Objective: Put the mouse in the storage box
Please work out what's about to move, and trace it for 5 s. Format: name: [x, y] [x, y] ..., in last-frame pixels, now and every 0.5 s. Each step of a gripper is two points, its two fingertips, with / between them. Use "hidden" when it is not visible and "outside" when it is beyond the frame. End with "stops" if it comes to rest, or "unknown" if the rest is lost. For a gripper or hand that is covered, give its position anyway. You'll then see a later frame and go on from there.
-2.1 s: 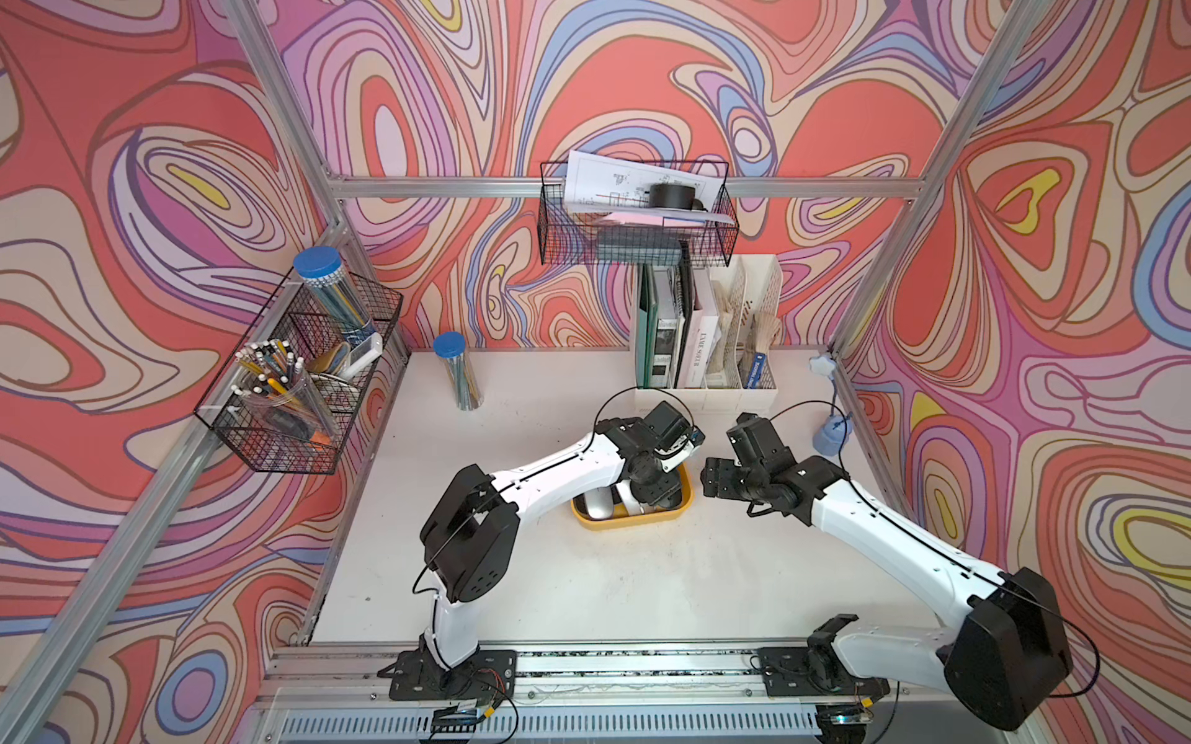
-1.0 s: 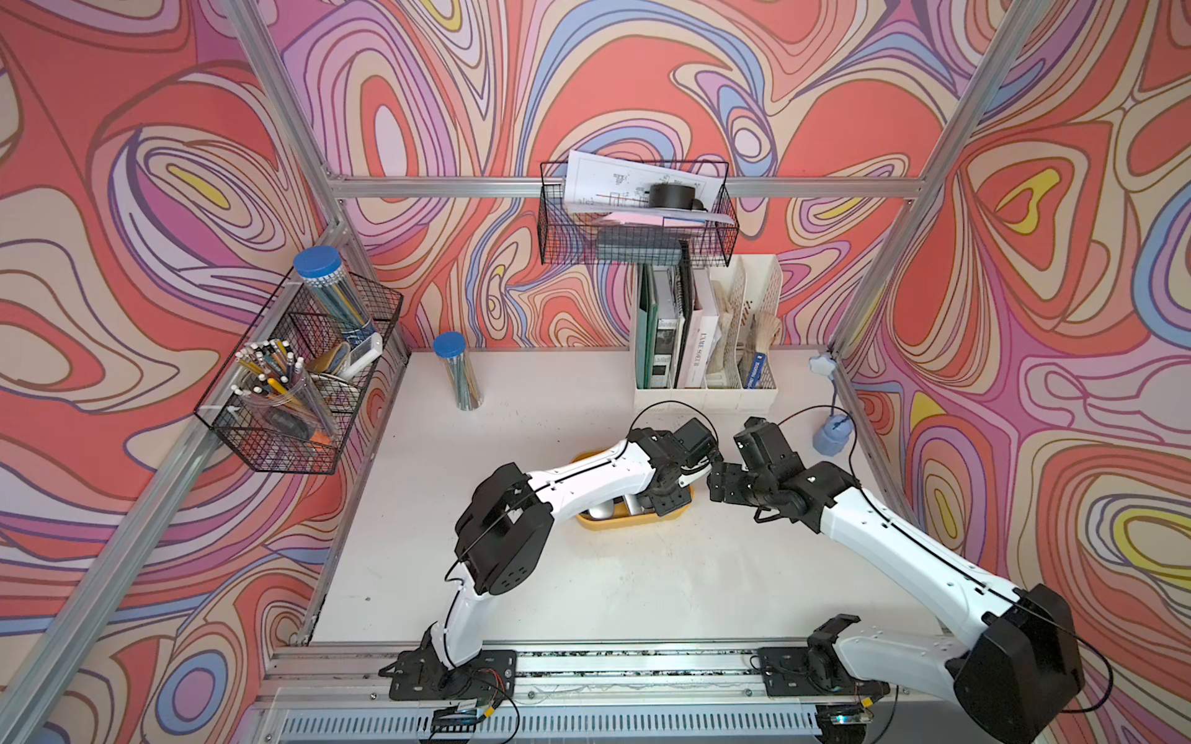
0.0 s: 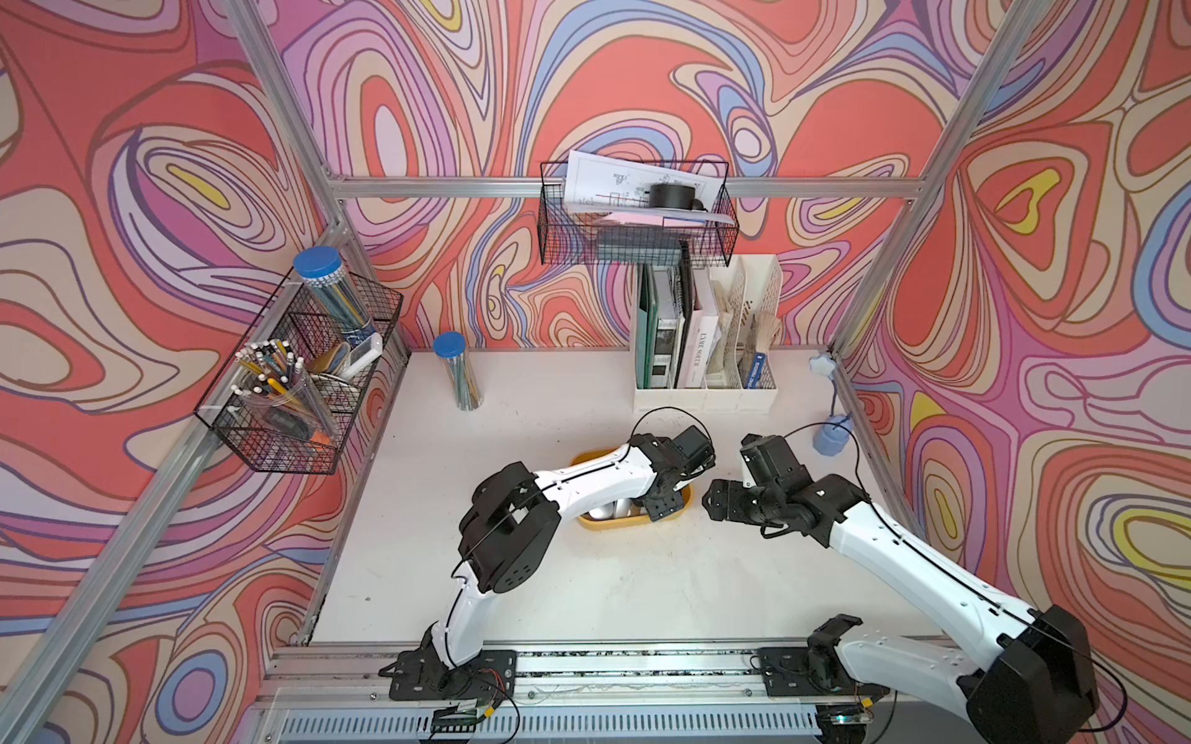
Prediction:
robot's left gripper: [647, 475]/[662, 507] [646, 471]/[664, 508] [632, 459]/[657, 498] [521, 421]/[558, 439] [479, 459]/[519, 473] [471, 479]/[511, 489] [475, 486]/[513, 495] [477, 492]/[513, 498] [492, 503]/[518, 508] [498, 505]/[523, 510] [503, 497]/[530, 502]
robot's right gripper: [706, 501]/[745, 507] [706, 502]/[745, 507] [702, 501]/[741, 506] [648, 483]/[684, 481] [620, 480]/[655, 475] [573, 493]/[605, 482] [578, 493]/[611, 481] [582, 492]/[615, 481] [563, 499]/[592, 490] [559, 510]/[587, 502] [573, 501]/[604, 490]

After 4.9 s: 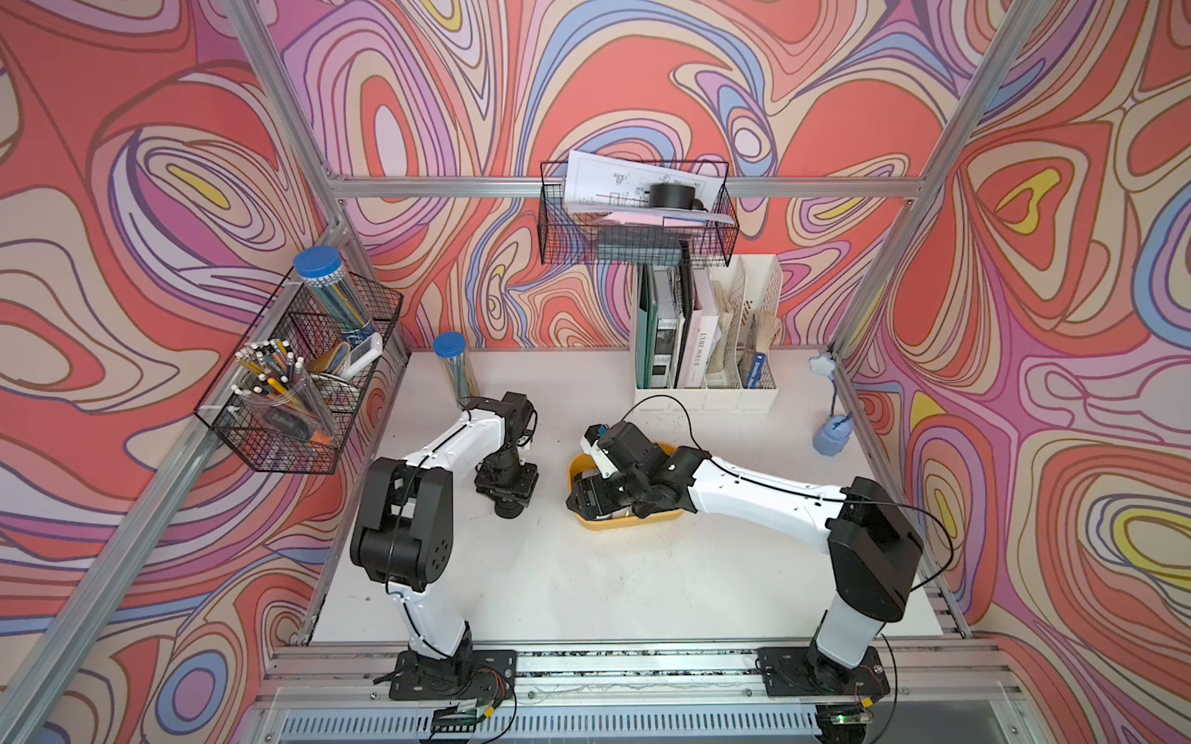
black computer mouse: [508, 498] [543, 474] [588, 465] [598, 464] [600, 469] [605, 468] stops
robot's left gripper: [500, 499]/[526, 505] [535, 472]/[561, 480] [577, 460]/[601, 472] [590, 463]/[614, 476] [590, 470]/[613, 483] [591, 466]/[612, 481] [598, 463]/[619, 478] [600, 462]/[621, 478] [601, 463]/[624, 482] [599, 461]/[623, 482] [592, 451]/[624, 481]
robot's right gripper: [570, 504]/[601, 494] [592, 486]/[624, 477] [639, 477]/[673, 472] [647, 489]/[682, 485] [648, 493]/[682, 489] [650, 495]/[684, 492] [652, 498]/[686, 495] [654, 496]/[688, 492] stops

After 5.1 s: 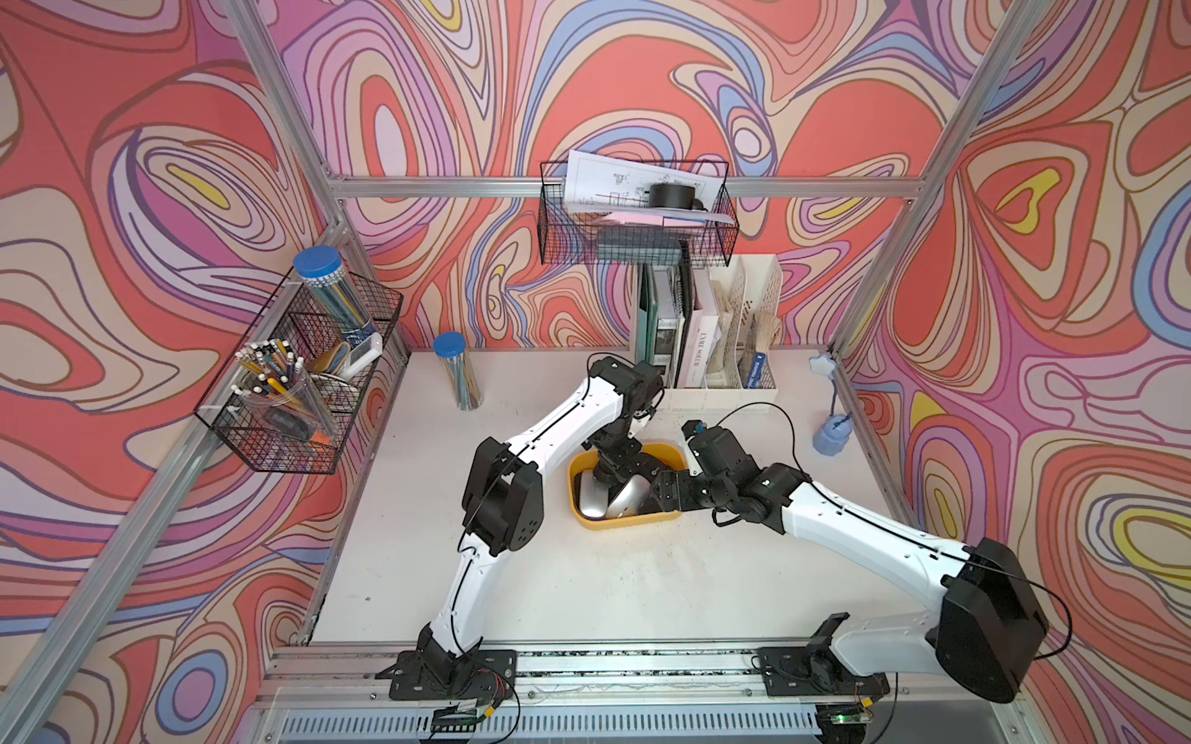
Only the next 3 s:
robot's left gripper: [590, 450]/[623, 480] [543, 416]/[586, 445] [482, 422]/[532, 425] [477, 445]/[519, 437] [455, 465]/[500, 463] [456, 450]/[500, 448] [456, 451]/[500, 448]
robot's right gripper: [653, 489]/[690, 485] [681, 437]/[729, 436] [751, 393]/[803, 400] [696, 426]/[737, 416] [704, 414]/[746, 402] [735, 426]/[780, 422] [741, 432]/[785, 431]

